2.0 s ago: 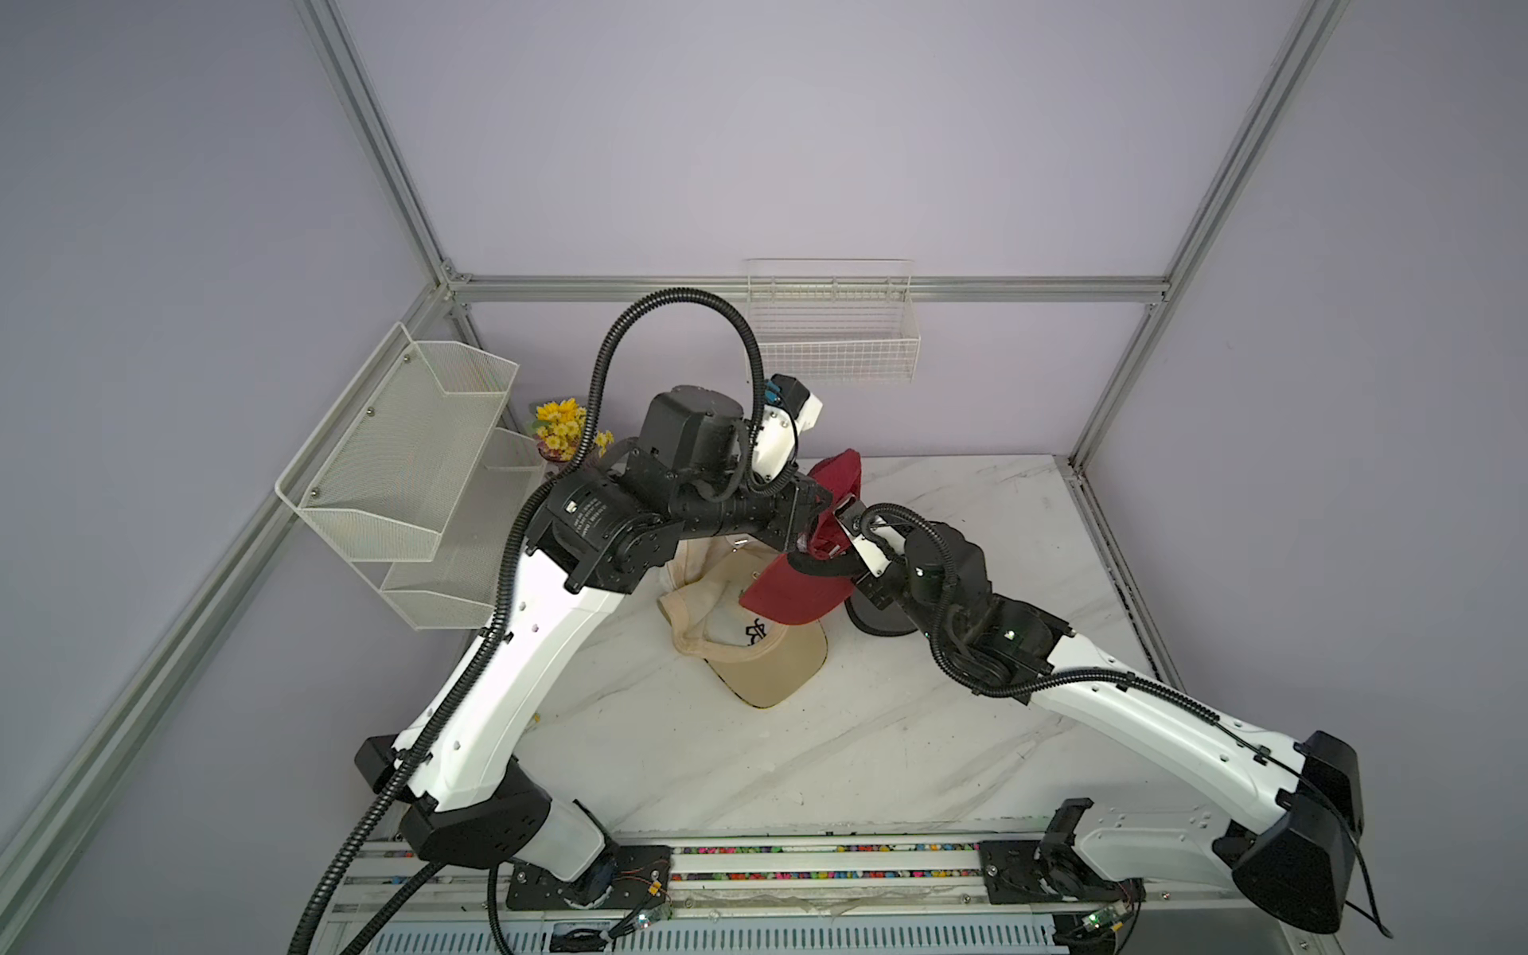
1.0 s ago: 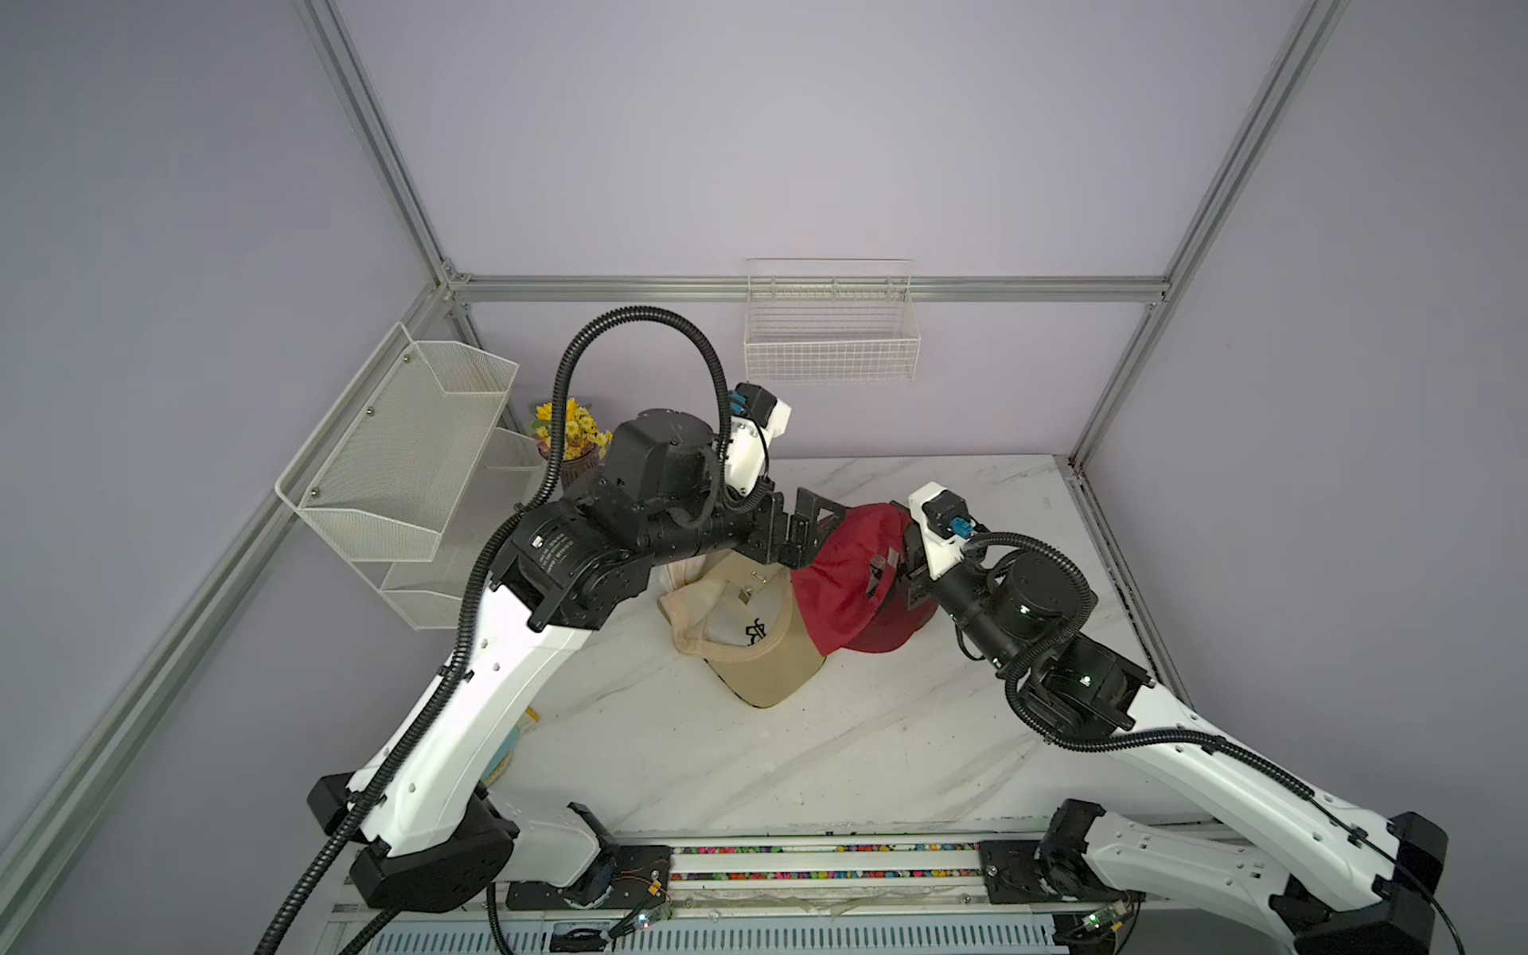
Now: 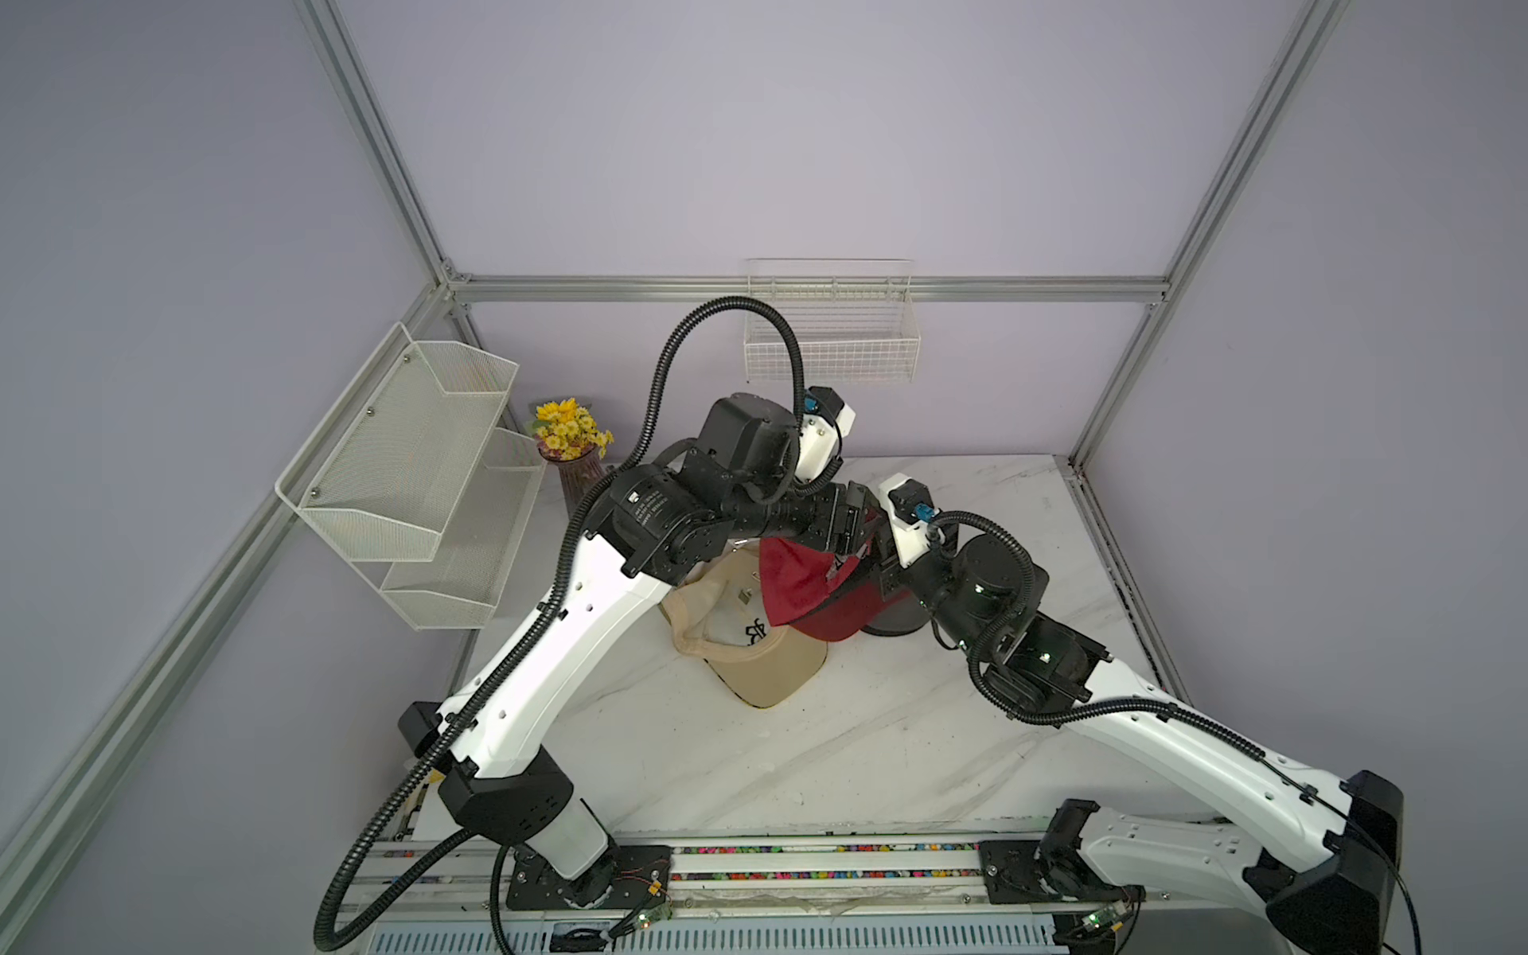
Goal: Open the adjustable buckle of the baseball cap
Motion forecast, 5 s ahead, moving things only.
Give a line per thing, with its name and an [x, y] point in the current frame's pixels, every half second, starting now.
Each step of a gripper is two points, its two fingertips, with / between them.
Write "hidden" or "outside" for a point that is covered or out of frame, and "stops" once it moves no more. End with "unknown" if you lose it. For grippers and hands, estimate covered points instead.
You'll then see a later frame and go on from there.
red baseball cap: [826, 580] [833, 576] [828, 577] [830, 575] [849, 547] [844, 517] [828, 505] [820, 499] [819, 497] [815, 497] [818, 523]
robot's left gripper: [838, 501]/[887, 515] [858, 496]/[898, 508] [884, 499]/[892, 502] [889, 502]/[891, 503] [849, 537]/[849, 537] [800, 531]/[861, 563] [817, 525]/[877, 574] [837, 516]/[872, 544] [844, 502]/[880, 531] [850, 486]/[861, 493] [840, 479]/[841, 480]
robot's right gripper: [863, 507]/[864, 506] [866, 500]/[867, 499] [861, 506]/[862, 505] [861, 503]/[863, 502] [876, 460]/[877, 459] [866, 447]/[867, 447] [859, 440]/[861, 439] [851, 444]/[852, 443] [847, 450]/[848, 450] [849, 457]/[851, 456] [851, 476]/[855, 473]

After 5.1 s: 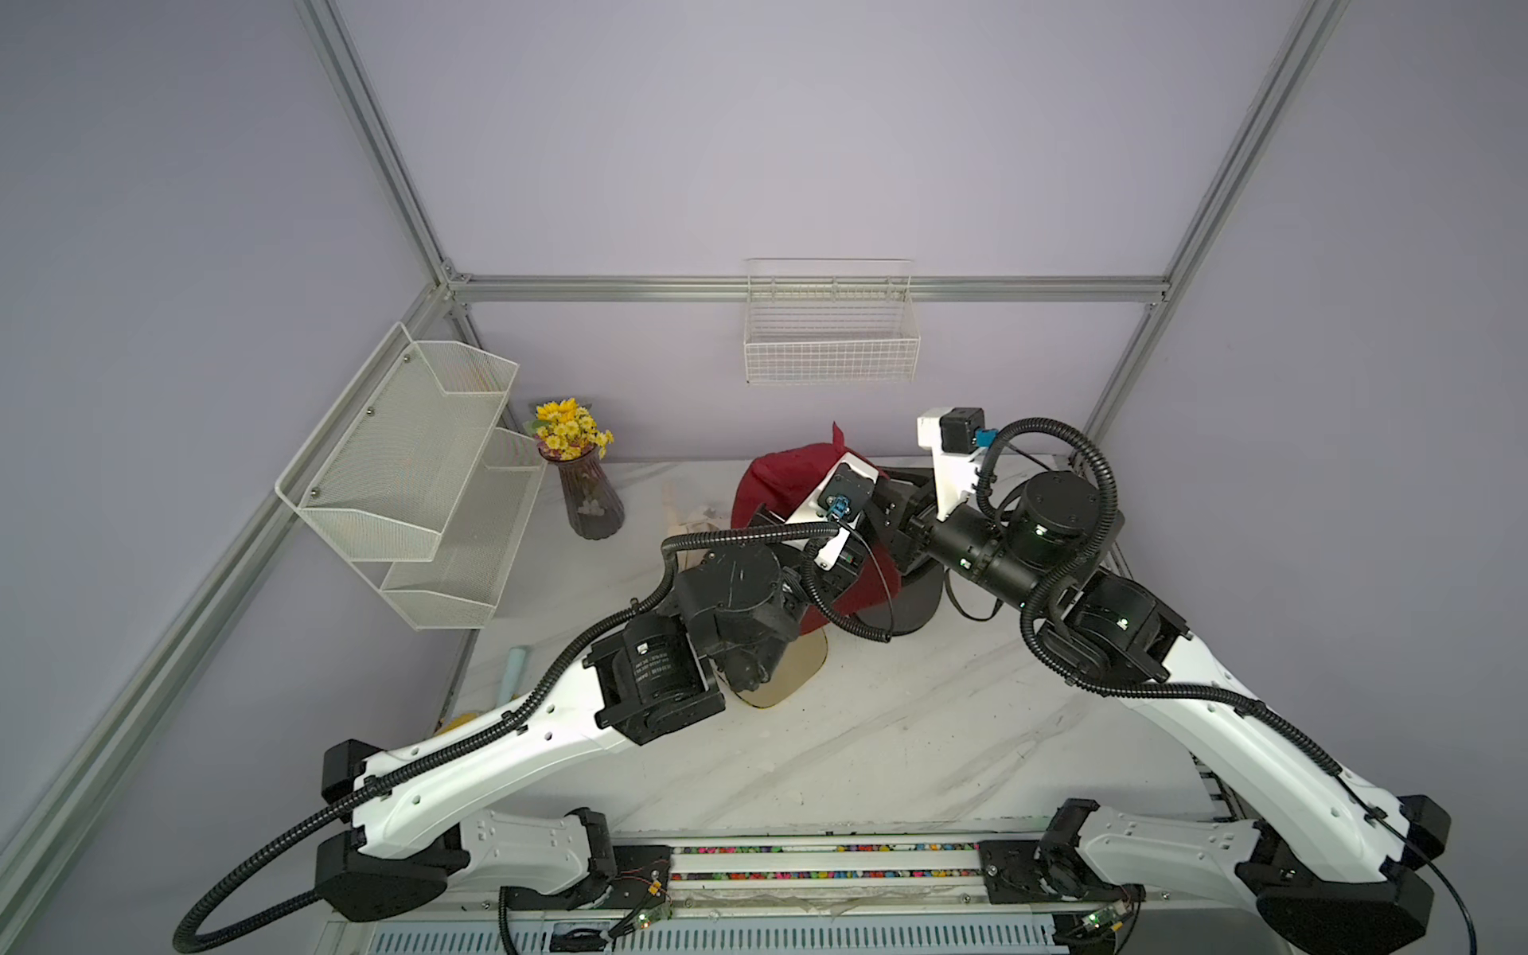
red baseball cap: [819, 530] [831, 559] [825, 577] [814, 595] [802, 611] [814, 606] [831, 594] [840, 587] [844, 552] [821, 575] [764, 604]
robot's left gripper: [840, 482]/[841, 483] [841, 484]/[842, 485] [835, 490]/[836, 491] [831, 509]/[832, 510] [813, 538]/[814, 539] [822, 554]/[823, 555] [818, 560]/[820, 560] [820, 559]/[821, 559] [805, 569]/[806, 570] [744, 554]/[745, 554] [704, 576]/[705, 576]
robot's right gripper: [847, 480]/[857, 474] [837, 494]/[855, 481] [825, 516]/[837, 505] [827, 515]/[829, 514] [817, 511]/[819, 510] [818, 498]/[819, 497] [822, 487]/[824, 486] [821, 480]/[823, 478] [841, 423]/[842, 422] [825, 470]/[827, 469] [773, 523]/[774, 523]

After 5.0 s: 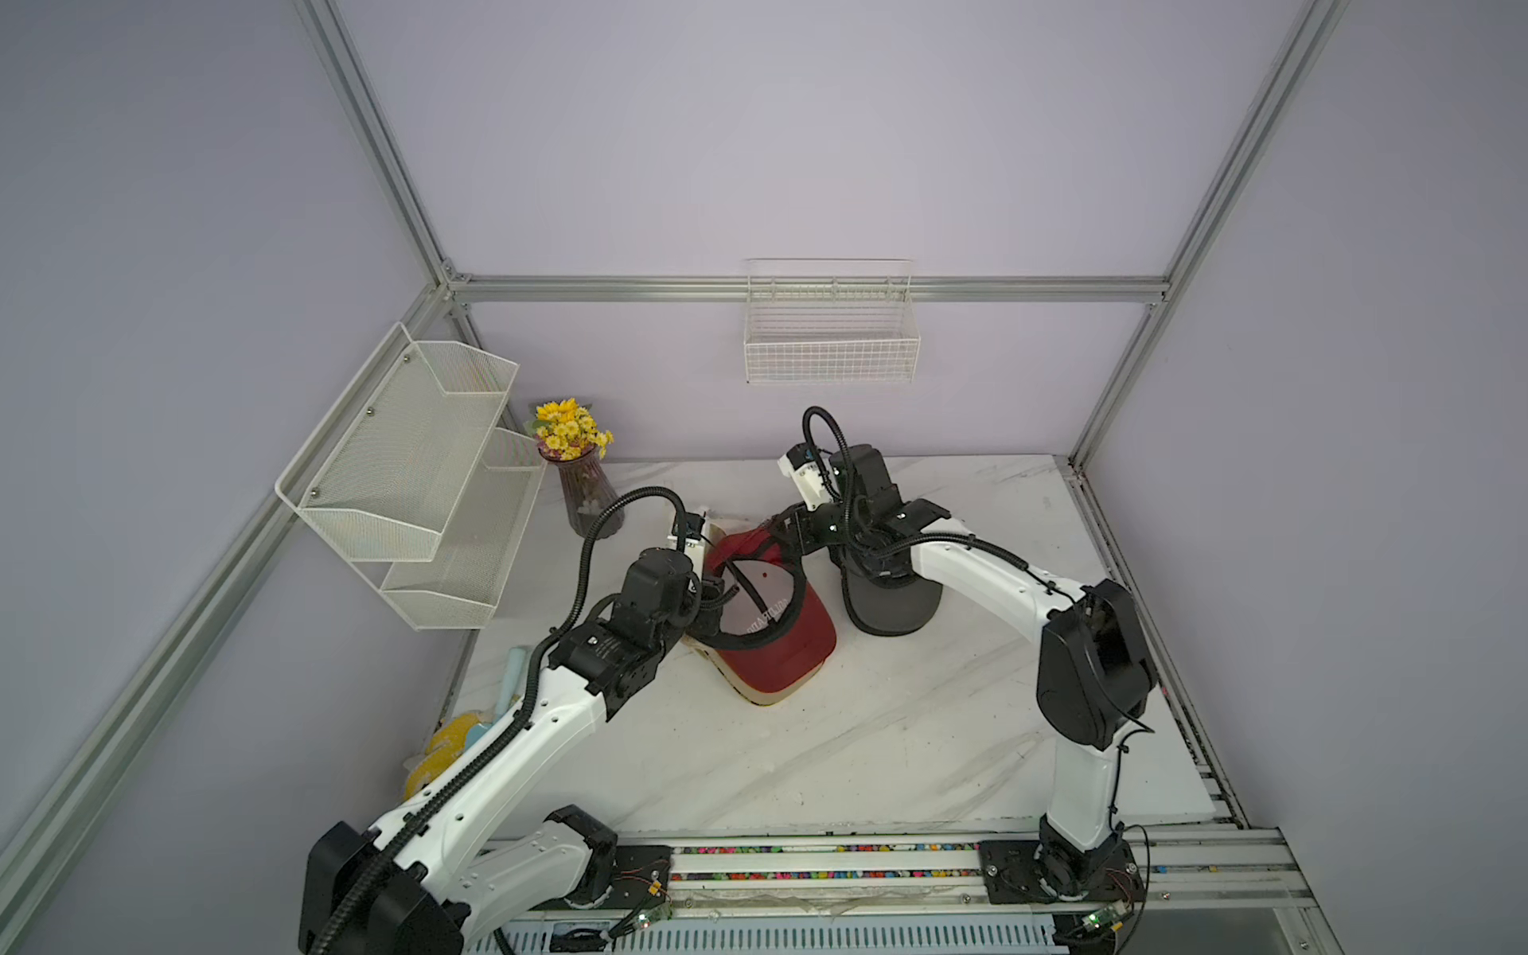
red baseball cap: [764, 604] [757, 599] [785, 587] [814, 575] [814, 575] [828, 590] [815, 602] stops
gray baseball cap: [888, 573] [888, 573] [888, 573] [888, 573] [888, 573] [893, 575] [932, 567] [951, 563] [952, 563] [948, 563] [937, 560]
tan baseball cap: [747, 628] [747, 623] [766, 622] [786, 621] [786, 621] [795, 623] [781, 623] stops
robot's left gripper: [704, 576]/[705, 576] [649, 557]/[706, 561] [659, 451]/[728, 459] [682, 475]/[747, 486] [822, 520]/[876, 540] [866, 560]/[915, 576] [793, 589]/[843, 600] [799, 557]/[850, 571] [799, 552]/[850, 567] stops
robot's right gripper: [773, 523]/[774, 523] [770, 509]/[801, 497] [812, 451]/[852, 433] [827, 489]/[868, 475] [930, 539]/[972, 546] [919, 564]/[926, 566] [971, 546]/[976, 548] [976, 550]/[1016, 560] [977, 548]/[1018, 557] [977, 547]/[1016, 556] [991, 548]/[992, 548]

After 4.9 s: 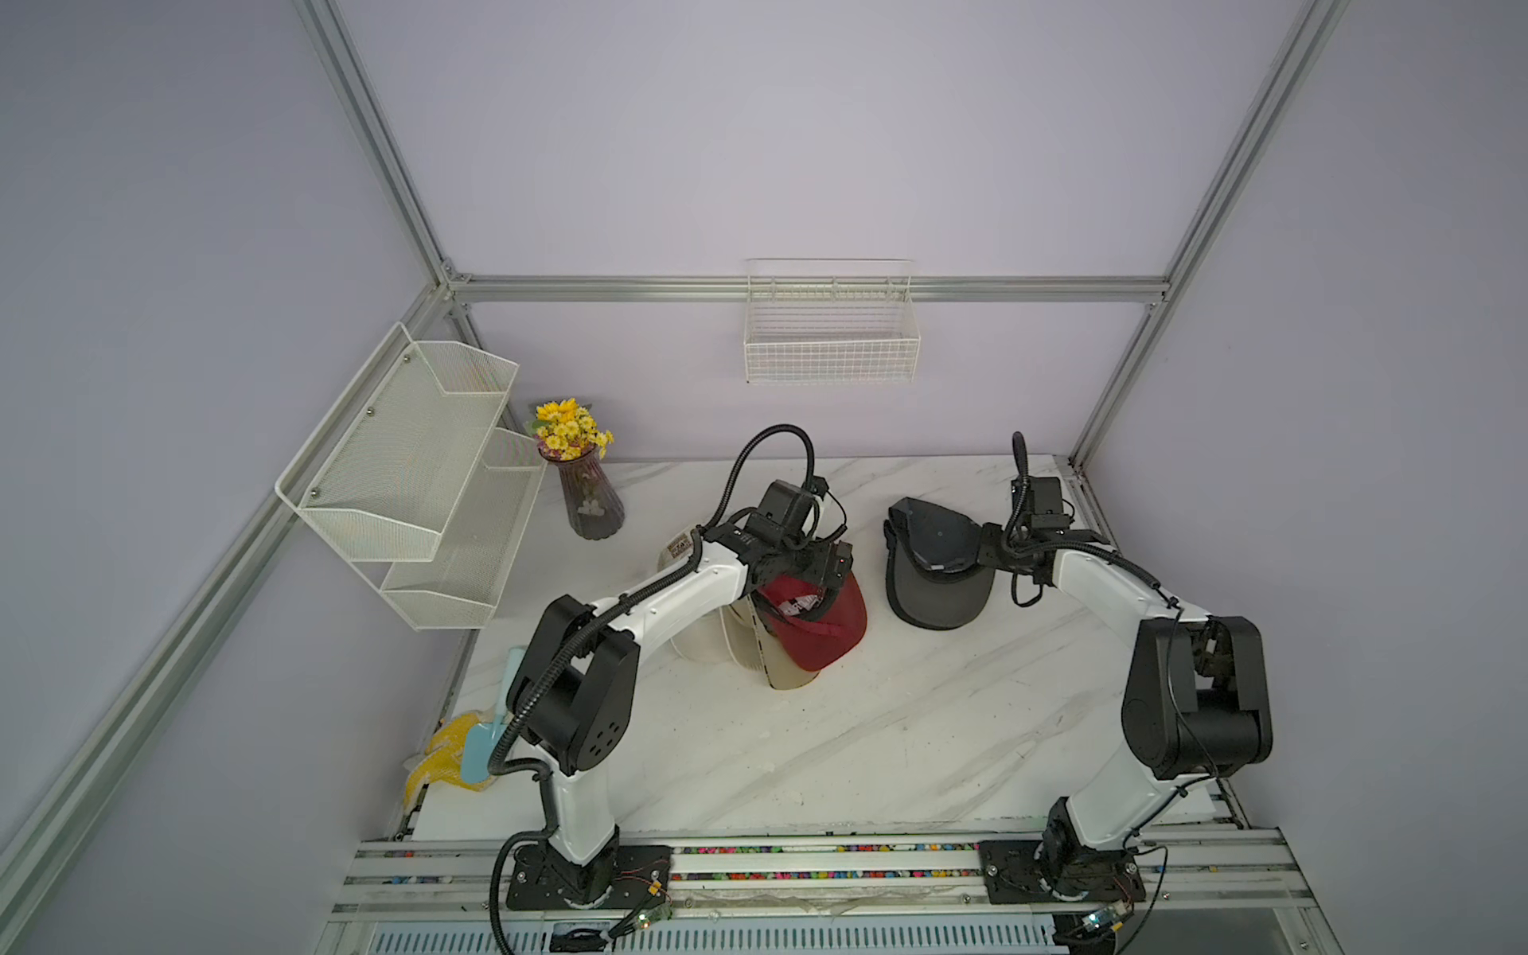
gray baseball cap: [938, 561] [933, 554] [942, 528] [922, 497] [905, 494] [892, 495] [891, 490] [891, 494] [891, 504] [869, 516] [888, 536]
robot's left gripper: [798, 547]/[850, 562] [795, 537]/[847, 553] [793, 521]/[847, 537] [849, 517]/[904, 554] [864, 474]/[925, 514] [876, 466]/[936, 507] [874, 465]/[930, 503] [872, 455]/[925, 489] [891, 459]/[892, 460] stops
robot's right gripper: [986, 546]/[1000, 550] [991, 524]/[992, 524] [989, 491]/[990, 491] [970, 454]/[971, 454] [939, 456]/[940, 456] [934, 457]/[935, 458] [938, 456]/[938, 456] [934, 459]/[934, 459] [930, 469]/[931, 470] [910, 508]/[945, 498] [878, 525]/[923, 504]

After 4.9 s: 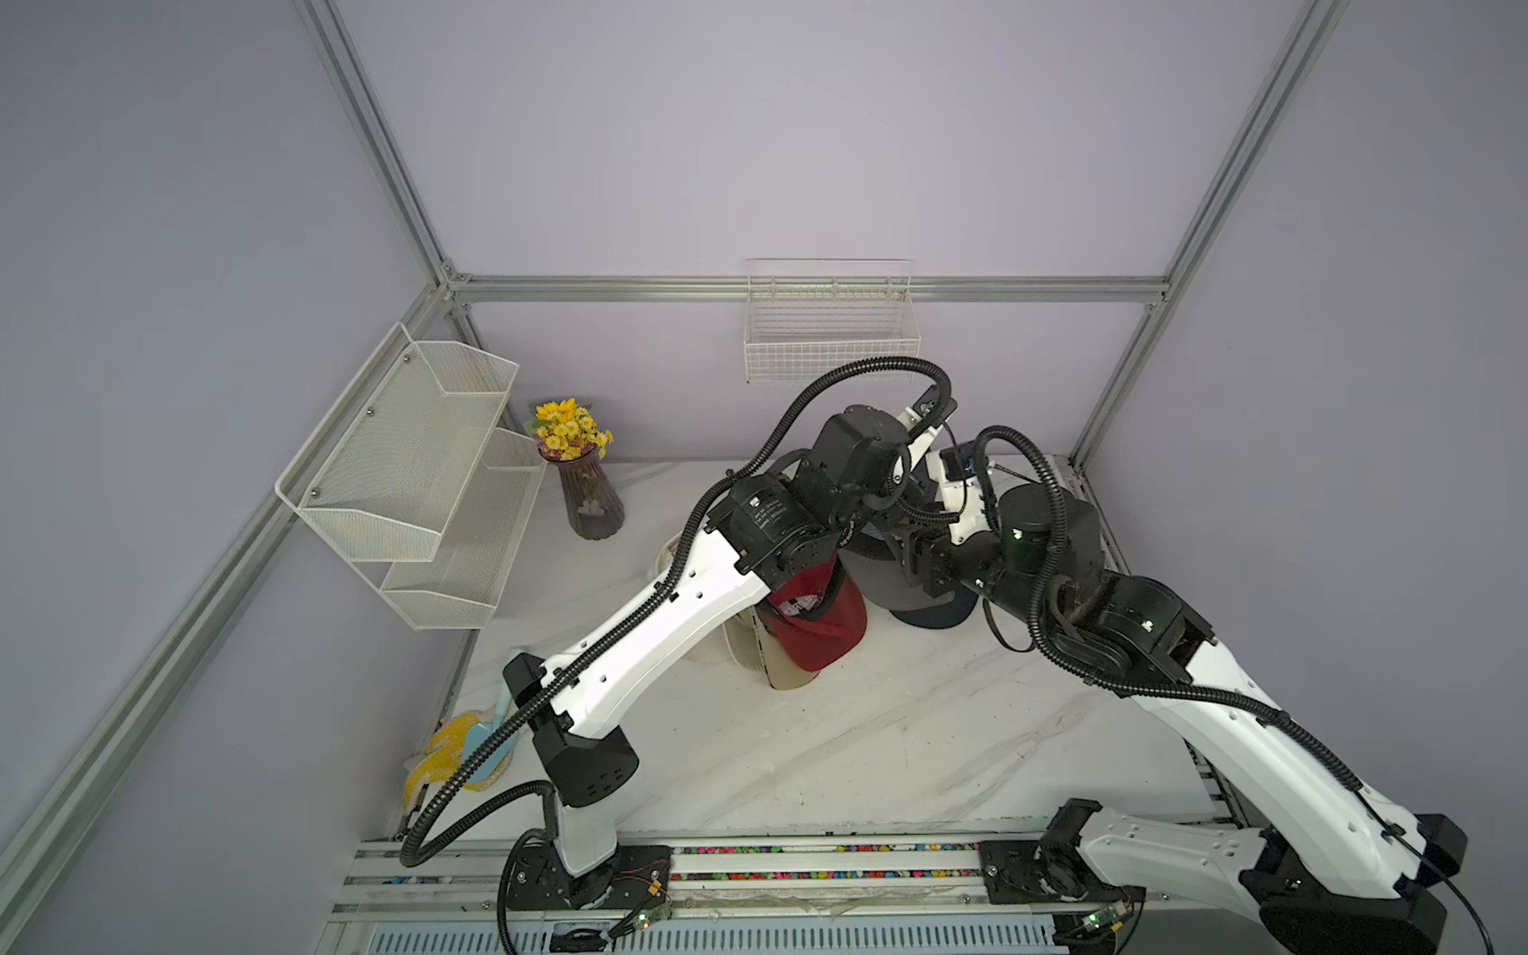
robot's left gripper: [901, 454]/[902, 455] [891, 461]/[892, 462] [885, 484]/[923, 521] [823, 476]/[887, 539] [862, 490]/[908, 527] [862, 484]/[903, 518] [866, 484]/[900, 516] [874, 490]/[895, 510] [887, 501]/[903, 516] [901, 504]/[908, 510] [900, 502]/[901, 502]
robot's right gripper: [881, 529]/[924, 509] [883, 508]/[929, 485] [910, 467]/[911, 466] [922, 472]/[924, 471] [919, 476]/[920, 475] [908, 484]/[909, 483] [910, 483]/[911, 483] [909, 485]/[911, 484] [908, 486]/[910, 485] [916, 482]/[917, 481] [924, 477]/[925, 477]

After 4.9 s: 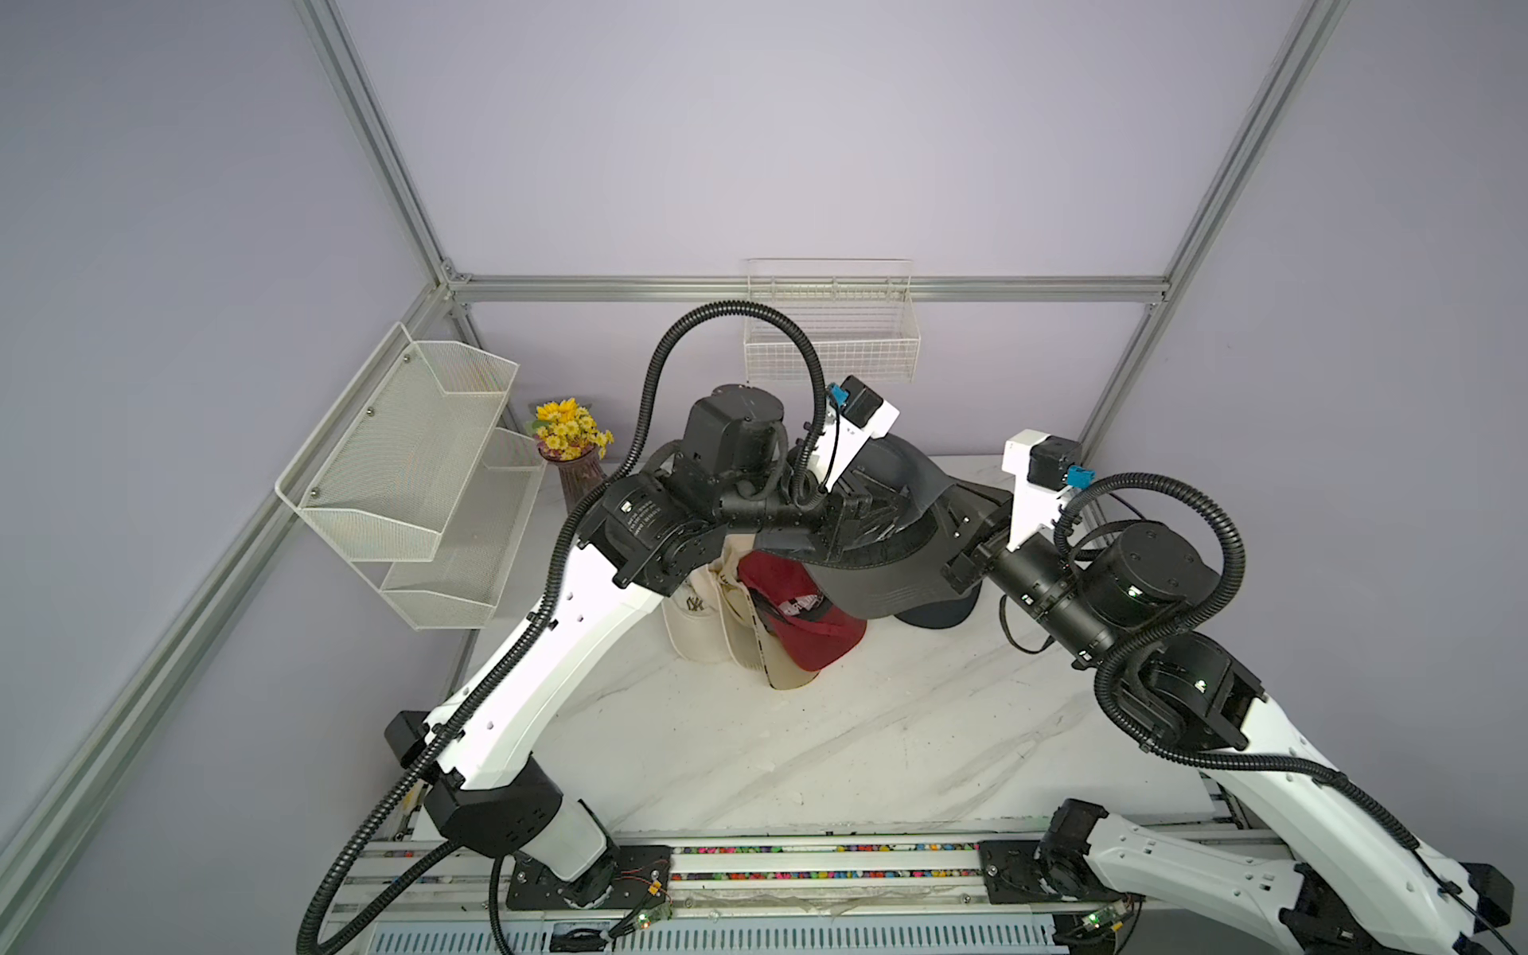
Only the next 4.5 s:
gray baseball cap: [871, 523] [879, 491] [873, 462] [850, 452] [845, 451] [844, 454] [847, 455] [853, 455] [863, 498] [846, 572]
robot's left gripper: [904, 502]/[905, 503] [842, 497]/[843, 497] [810, 521]/[844, 548] [810, 511]/[880, 578] [817, 483]/[886, 541] [834, 474]/[883, 517] [852, 468]/[877, 490] [857, 475]/[877, 494] [862, 481]/[863, 482] [858, 483]/[859, 484]
robot's right gripper: [921, 480]/[922, 479] [932, 454]/[933, 453] [925, 427]/[927, 426] [914, 404]/[915, 404] [916, 407]/[917, 407] [917, 409]/[918, 408] [922, 414]/[923, 414] [931, 413]/[932, 412] [926, 419]/[930, 418] [891, 466]/[927, 449]

